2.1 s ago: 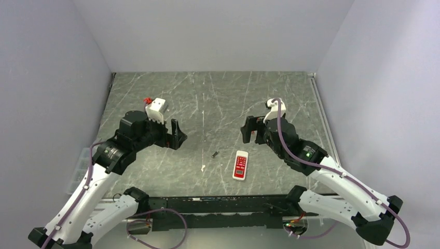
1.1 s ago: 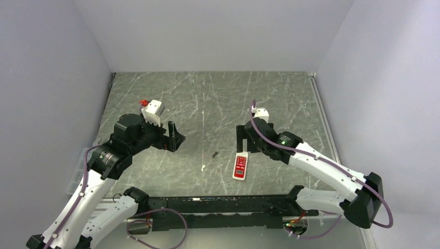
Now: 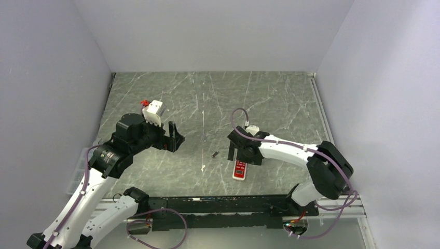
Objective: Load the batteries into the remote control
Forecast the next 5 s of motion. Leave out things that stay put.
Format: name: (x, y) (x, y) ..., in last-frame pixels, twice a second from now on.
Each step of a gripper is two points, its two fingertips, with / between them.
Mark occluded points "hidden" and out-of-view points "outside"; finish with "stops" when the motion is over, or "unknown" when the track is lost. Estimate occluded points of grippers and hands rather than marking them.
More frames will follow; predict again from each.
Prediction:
red and white remote control: (241, 165) (241, 165) (241, 165) (240, 165) (240, 165) (240, 161) (233, 154) (224, 146) (212, 145) stops
robot's left gripper: (166, 132)/(184, 137) (165, 132)/(184, 137) (164, 131)/(183, 137) (164, 131)/(183, 137) (164, 132)/(183, 137) (172, 136)/(189, 141) (185, 153)/(197, 154) (193, 157)/(202, 154) (200, 160)/(210, 159) (203, 160)/(214, 159) (208, 157)/(211, 157)
robot's right gripper: (233, 158)/(252, 162) (231, 154)/(248, 158) (233, 154)/(249, 158) (235, 156)/(248, 159) (236, 156)/(247, 159) (235, 150)/(247, 153) (232, 142)/(242, 146) (220, 135)/(230, 140) (208, 134)/(219, 138) stops

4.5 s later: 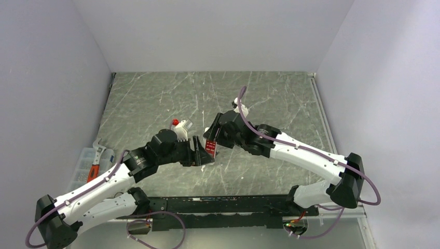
robot's left gripper: (203, 159)/(214, 159) (208, 157)/(211, 157) (210, 157)/(211, 157) (211, 159)/(212, 159) (209, 154)/(210, 154) (208, 155)/(209, 155) (209, 159)/(208, 159) stops
robot's right gripper: (205, 135)/(216, 139) (206, 136)/(217, 140) (208, 136)/(219, 140) (211, 137)/(229, 138) (220, 148)/(235, 136) (227, 169)/(230, 145) (225, 160)/(226, 141) (221, 159)/(220, 143) (218, 150)/(217, 138) (217, 144)/(216, 141) (218, 146)/(218, 144)

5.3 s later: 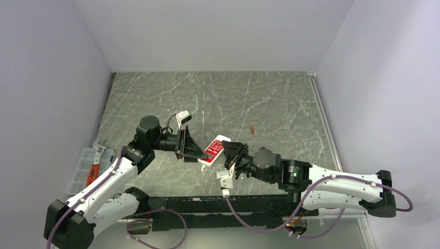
red and white remote control: (214, 151) (219, 152) (218, 156) (214, 157) (205, 168) (202, 167) (202, 167) (202, 164) (202, 160) (203, 155) (199, 149)
white battery cover: hidden hidden hidden hidden (213, 175) (211, 175) (212, 176) (212, 172) (213, 166) (214, 161) (211, 153)
robot's left gripper: (206, 160)/(207, 156) (200, 150)/(205, 149) (192, 148)/(197, 153) (186, 147)/(192, 157) (187, 149)/(192, 161) (192, 156)/(194, 165) (193, 162)/(193, 164) (193, 158)/(194, 160) (194, 156)/(195, 158) (195, 152)/(196, 153) (190, 146)/(191, 147)
robot's right gripper: (222, 145)/(222, 143) (227, 148)/(227, 145) (227, 158)/(227, 155) (224, 159)/(224, 156) (213, 175)/(213, 172) (209, 174)/(208, 172) (209, 175)/(209, 172) (216, 165)/(217, 157) (222, 160)/(229, 145) (225, 152)/(237, 144) (223, 148)/(233, 145)

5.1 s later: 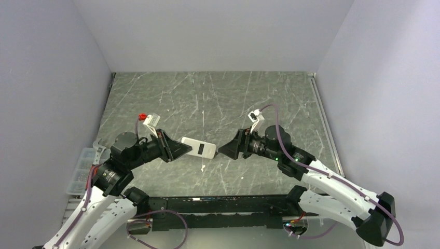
white battery cover: (210, 151) (211, 150) (211, 150) (212, 147) (213, 147) (214, 147) (215, 147) (218, 148) (221, 148) (230, 151) (242, 154)
robot's right gripper: (219, 149)/(228, 146) (211, 147)/(219, 146) (211, 146)/(217, 145) (212, 147)/(215, 147) (212, 147)/(215, 147) (213, 146)/(215, 146) (215, 147)/(217, 147) (218, 148)/(219, 148) (221, 147)/(221, 147) (227, 148)/(227, 148) (240, 151)/(241, 151)

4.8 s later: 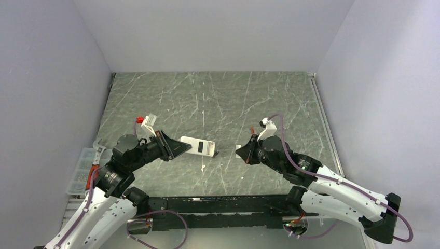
red and white remote control: (197, 147) (197, 147) (198, 149) (199, 150) (199, 149) (199, 150) (199, 152) (200, 158) (201, 164) (200, 172) (201, 174)
white battery cover: (240, 152) (246, 157) (246, 160) (247, 161) stops
robot's left gripper: (189, 145)/(190, 145) (190, 146)/(191, 145) (190, 148)/(192, 147) (191, 148)/(192, 148) (191, 148)/(192, 148) (191, 148)/(192, 148) (191, 151)/(192, 151) (193, 157)/(194, 156) (193, 161)/(194, 160) (192, 171)/(194, 170) (193, 173)/(194, 172)
robot's right gripper: (237, 150)/(238, 150) (243, 156)/(244, 156) (244, 159)/(245, 159) (245, 158)/(246, 158) (246, 160)/(247, 161) (247, 160)/(252, 163) (252, 153)/(259, 157) (251, 143)/(260, 145) (251, 130)/(261, 132) (250, 128)/(259, 128) (250, 130)/(257, 130)

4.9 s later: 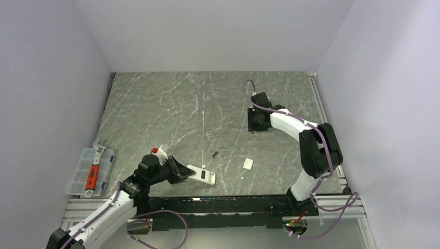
small red battery: (252, 130) (252, 130) (252, 130) (251, 131) (242, 135) (233, 145) (230, 158) (230, 161) (228, 164) (225, 160) (217, 158)
robot's left gripper: (193, 173)/(194, 172) (193, 168)/(194, 167) (192, 169)/(195, 167) (187, 175)/(194, 169) (180, 177)/(191, 170) (181, 165)/(192, 161) (191, 162)/(200, 159) (191, 169)/(200, 166) (193, 173)/(201, 171) (192, 173)/(200, 171) (185, 169)/(195, 166)
robot's right gripper: (250, 130)/(257, 130) (251, 131)/(256, 130) (252, 131)/(253, 131) (252, 132)/(252, 132) (244, 133)/(244, 133) (233, 148)/(233, 147) (231, 160)/(232, 160) (231, 164)/(231, 164) (230, 167)/(230, 167) (225, 161)/(225, 161) (218, 161)/(218, 160)

